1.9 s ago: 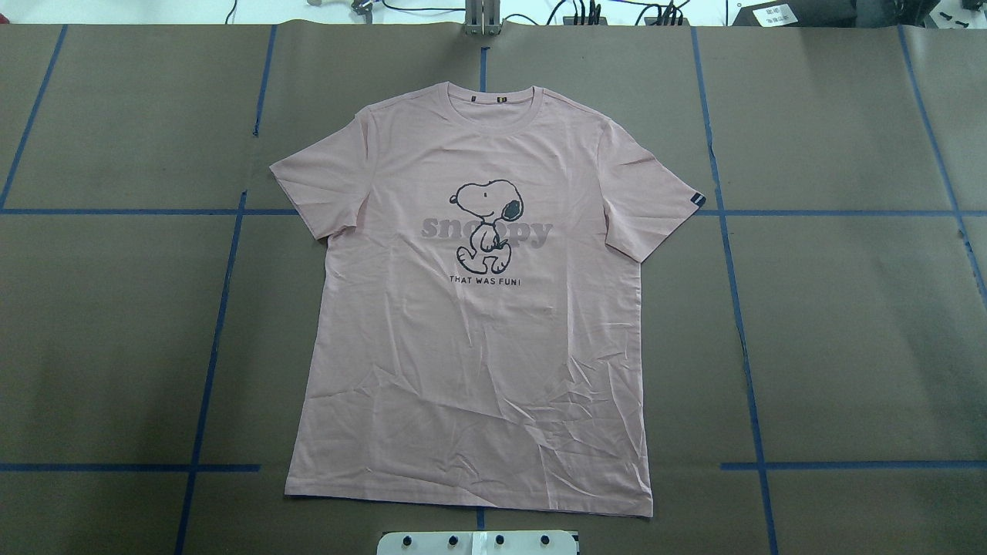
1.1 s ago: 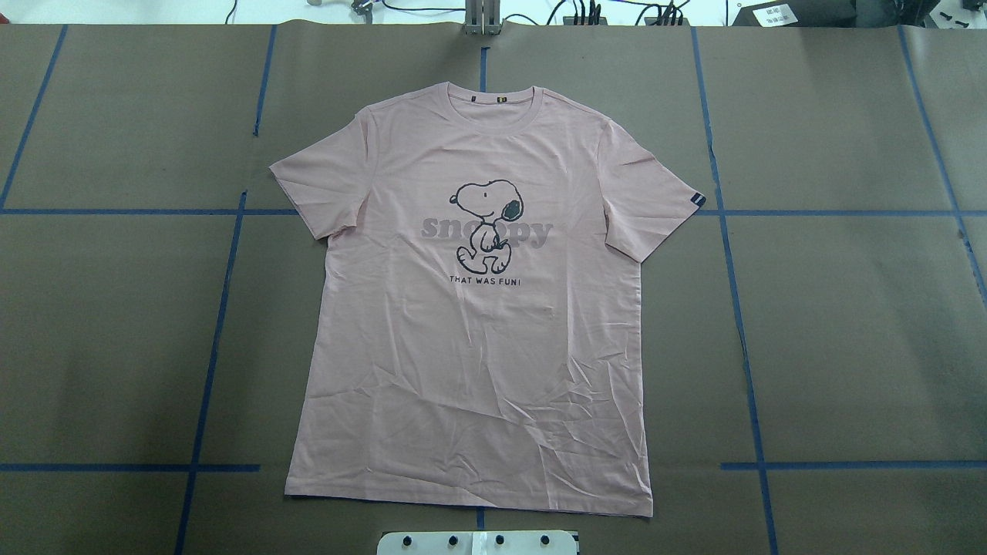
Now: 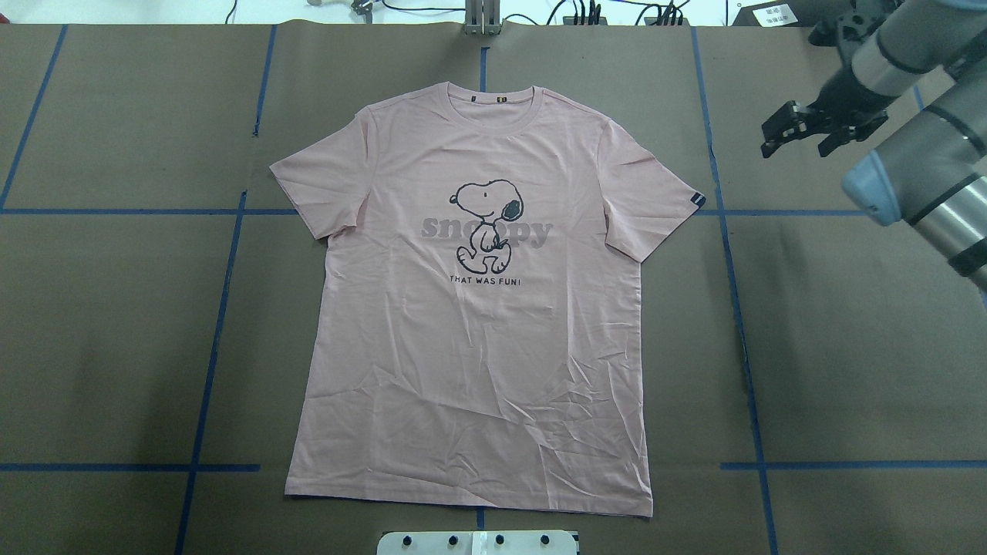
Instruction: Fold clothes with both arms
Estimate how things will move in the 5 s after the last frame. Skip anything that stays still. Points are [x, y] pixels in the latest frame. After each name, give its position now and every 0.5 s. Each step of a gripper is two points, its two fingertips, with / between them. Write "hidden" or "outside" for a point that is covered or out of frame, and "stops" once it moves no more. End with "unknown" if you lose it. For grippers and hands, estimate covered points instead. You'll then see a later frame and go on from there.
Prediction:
robot's left gripper: outside outside outside outside outside outside outside outside outside/[17, 148] [160, 154]/[212, 155] [231, 159]/[278, 159]
robot's right gripper: [762, 155]/[814, 155] [678, 166]/[727, 178] [672, 178]/[717, 191] [680, 187]/[708, 194] [692, 191]/[694, 192] [671, 183]/[672, 183] [596, 170]/[596, 171] [564, 153]/[579, 157] [569, 153]/[619, 167] [649, 190]/[703, 206] [666, 200]/[721, 217]

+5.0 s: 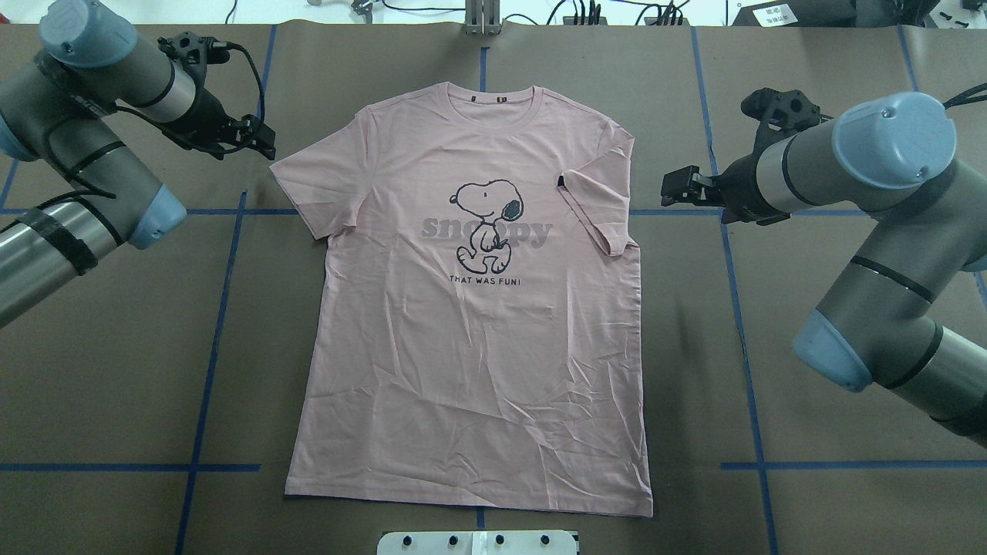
robot's left gripper: [227, 158]/[274, 158] [254, 170]/[286, 171] [262, 175]/[286, 176] [280, 174]/[280, 174] [307, 157]/[307, 157] [380, 162]/[381, 162] [399, 151]/[400, 151] [402, 176]/[433, 167] [380, 235]/[425, 217] [373, 240]/[411, 224] [342, 245]/[388, 219]
robot's right gripper: [665, 200]/[720, 216] [663, 200]/[718, 216] [661, 199]/[716, 215] [661, 198]/[716, 214] [658, 196]/[713, 212] [649, 190]/[703, 206] [641, 195]/[695, 211] [618, 222]/[672, 241] [606, 358]/[661, 381] [604, 458]/[658, 483] [617, 485]/[664, 516]

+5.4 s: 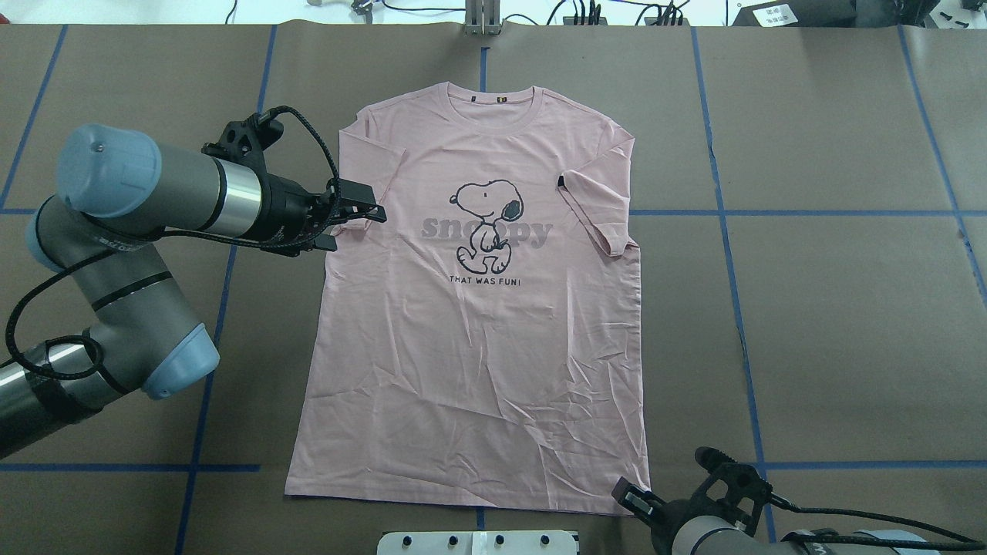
pink Snoopy T-shirt: [481, 305] [481, 305] [481, 305] [481, 305] [481, 305] [481, 305] [481, 305] [481, 312] [480, 321] [479, 320] [476, 279]
robot's left gripper: [339, 243]/[384, 216] [339, 243]/[384, 216] [336, 247]/[380, 217] [317, 355]/[367, 327] [287, 463]/[338, 437] [276, 488]/[325, 465] [284, 489]/[317, 473] [294, 485]/[308, 478] [308, 492]/[308, 491] [310, 522]/[311, 521] [320, 375]/[320, 375]
robot's right gripper: [624, 488]/[664, 514] [632, 493]/[655, 508] [639, 499]/[640, 500] [638, 491]/[639, 492] [639, 486]/[640, 487] [639, 484]/[640, 485] [639, 484]/[640, 485] [640, 484]/[641, 485] [642, 485]/[643, 486] [676, 465]/[677, 466] [628, 319]/[629, 319]

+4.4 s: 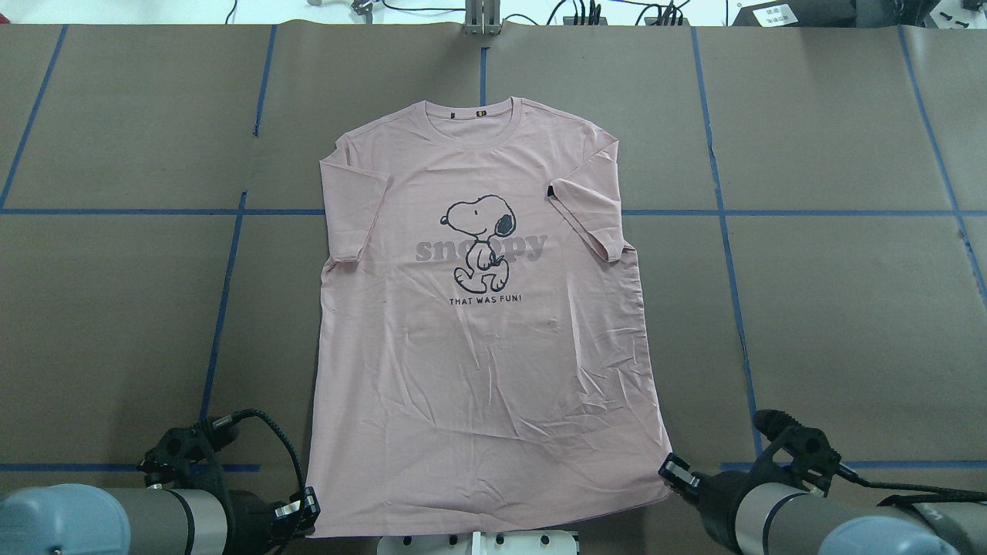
pink Snoopy T-shirt: [480, 328] [476, 287] [473, 245] [472, 219] [474, 213] stops
robot's left gripper: [310, 523]/[311, 523] [318, 410]/[319, 410] [317, 246]/[318, 246] [299, 177]/[299, 177] [316, 156]/[316, 155] [324, 148]/[324, 148] [322, 145]/[333, 140] [323, 138]/[333, 133] [317, 145]/[330, 140] stops
robot's right gripper: [670, 477]/[671, 478] [642, 353]/[643, 353] [614, 210]/[615, 210] [619, 137]/[620, 137] [607, 125]/[608, 126] [609, 135]/[610, 135] [605, 128]/[613, 131] [601, 112]/[615, 118] [590, 199]/[623, 215] [602, 250]/[639, 268] [618, 268]/[653, 285]

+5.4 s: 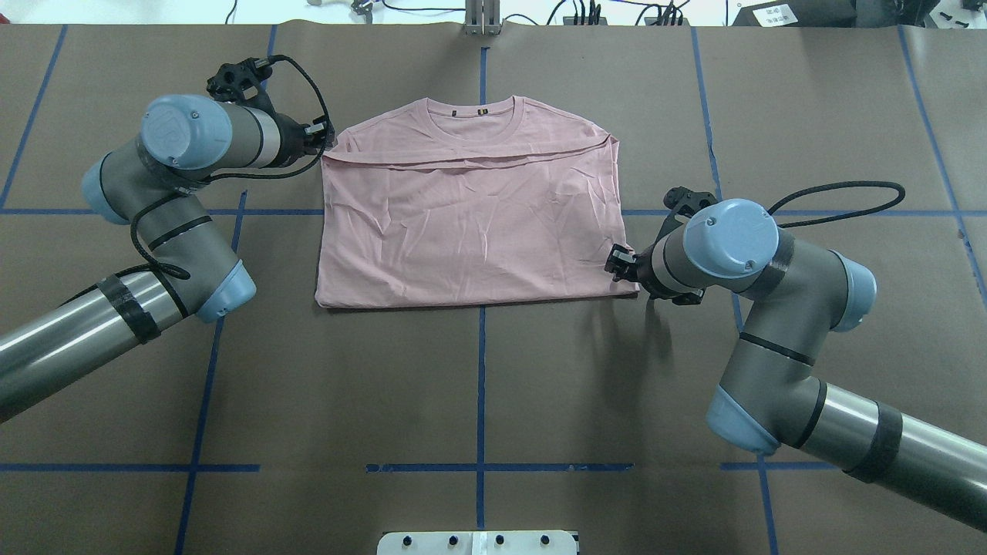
pink Snoopy T-shirt: [475, 210] [475, 212] [475, 214] [494, 241] [544, 343] [559, 384] stops
robot's left gripper: [317, 149]/[331, 143] [317, 149]/[331, 143] [319, 147]/[333, 141] [322, 144]/[336, 138] [323, 161]/[338, 153] [329, 207]/[346, 195] [338, 322]/[362, 304] [355, 379]/[381, 361] [357, 381]/[383, 364] [357, 377]/[377, 363] [361, 364]/[362, 363]
robot's right gripper: [618, 277]/[651, 292] [628, 284]/[637, 289] [633, 290]/[634, 290] [640, 350]/[640, 351] [655, 507]/[656, 507] outside [648, 417]/[708, 452] [665, 336]/[722, 367] stops

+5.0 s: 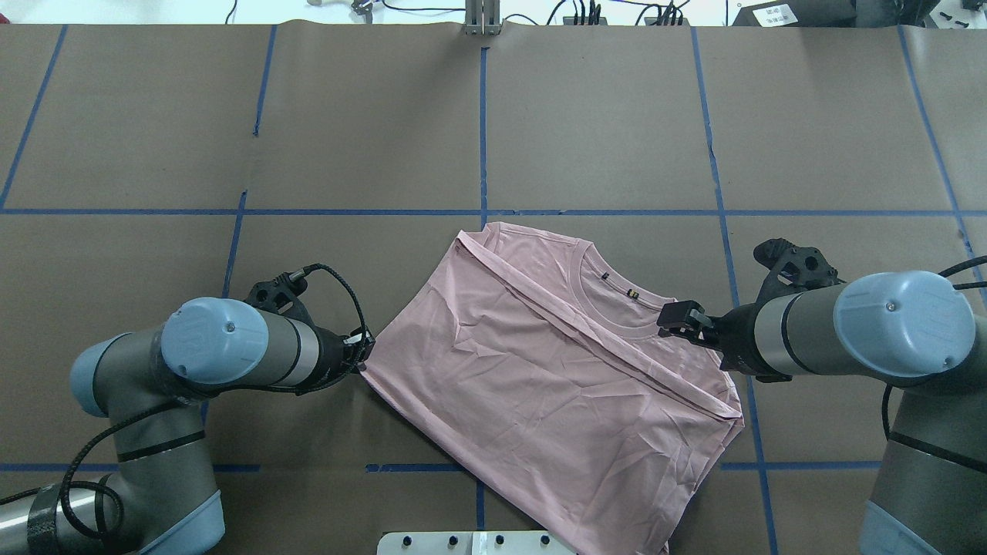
pink Snoopy T-shirt: [561, 390] [533, 358] [503, 321] [471, 282] [461, 270] stops
robot's left gripper: [362, 365]/[363, 365] [358, 289]/[359, 288] [369, 154]/[370, 154] [372, 106]/[380, 102] [341, 119]/[361, 108] [335, 125]/[355, 114] [332, 128]/[352, 117] [331, 129]/[351, 118] [331, 129]/[351, 118] [331, 129]/[351, 118] [336, 135]/[355, 122]
robot's right gripper: [664, 331]/[720, 361] [654, 324]/[710, 355] [653, 319]/[708, 350] [613, 320]/[667, 350] [545, 368]/[594, 401] [527, 380]/[567, 407] [521, 377]/[565, 407] [521, 378]/[562, 406] [526, 381]/[559, 404] [538, 391]/[544, 395] [540, 389]/[540, 389]

